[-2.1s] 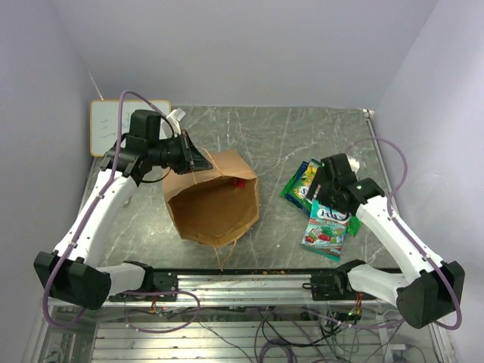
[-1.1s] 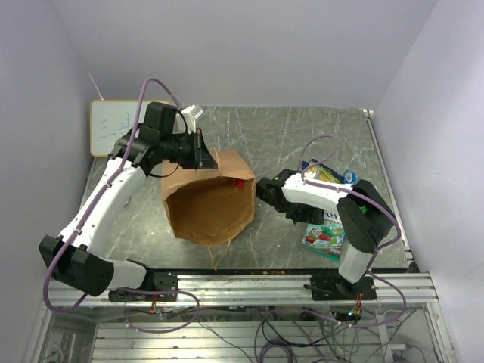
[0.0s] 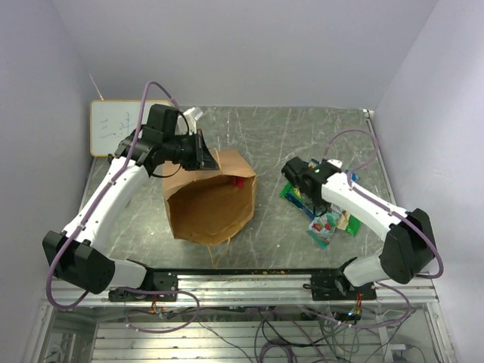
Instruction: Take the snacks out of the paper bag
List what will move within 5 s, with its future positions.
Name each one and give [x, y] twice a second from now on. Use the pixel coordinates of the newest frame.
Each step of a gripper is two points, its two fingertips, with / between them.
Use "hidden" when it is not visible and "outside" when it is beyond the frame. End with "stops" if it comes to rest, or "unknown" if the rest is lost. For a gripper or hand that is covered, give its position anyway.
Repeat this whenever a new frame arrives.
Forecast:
teal Fox's candy pouch: [325, 223] [324, 197] [326, 189] [325, 190] [325, 190] [324, 190] hidden [324, 190] stops
robot's left gripper: [219, 167]/[219, 167] [220, 167]/[220, 167] [216, 165]/[216, 165] [216, 165]/[216, 165] [216, 165]/[216, 165] [216, 165]/[216, 165] [218, 163]/[218, 163] [220, 157]/[220, 157] [221, 158]/[221, 158] [221, 154]/[221, 154] [225, 157]/[225, 157]
robot's right gripper: [324, 208]/[325, 209] [322, 183]/[323, 183] [319, 174]/[320, 175] [308, 170]/[318, 175] [307, 163]/[324, 171] [293, 147]/[313, 145] [234, 196]/[239, 172] [212, 209]/[207, 189] [215, 194]/[210, 177] [228, 189]/[222, 170] [236, 186]/[230, 165]

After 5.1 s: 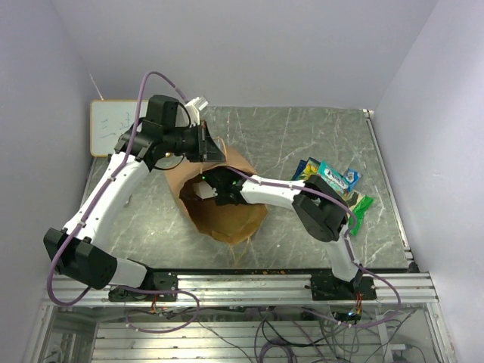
brown paper bag: [216, 194] [218, 192] [219, 191] [224, 200] [224, 194] [221, 179] [216, 168] [212, 162] [203, 157] stops
robot's left gripper: [226, 159]/[226, 159] [224, 162]/[224, 162] [224, 160]/[224, 160] [222, 156]/[222, 156] [223, 153]/[223, 153] [207, 131]/[207, 131] [191, 128]/[195, 126] [174, 125]/[193, 117] [157, 121]/[172, 114] [152, 124]/[171, 111] [144, 120]/[166, 105]
robot's right gripper: [238, 186]/[233, 166] [239, 175]/[238, 170] [230, 177]/[229, 175] [234, 187]/[234, 185] [226, 187]/[226, 184] [242, 136]/[243, 134] [311, 125]/[314, 125] [334, 173]/[336, 173] [337, 178]/[339, 178] [339, 174]/[341, 174] [350, 187]/[351, 187]

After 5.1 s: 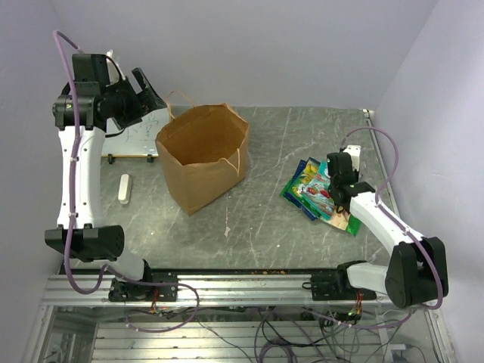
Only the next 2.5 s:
robot's left gripper: [142, 118]/[165, 104] [127, 101]/[154, 89] [131, 103]/[156, 90] [145, 118]/[166, 104] [137, 105]/[161, 99] [99, 114]/[129, 110]
robot's right gripper: [349, 187]/[351, 187] [342, 190]/[344, 191] [332, 181]/[346, 183] [307, 158]/[334, 161] [315, 126]/[343, 128] [362, 127]/[395, 128]

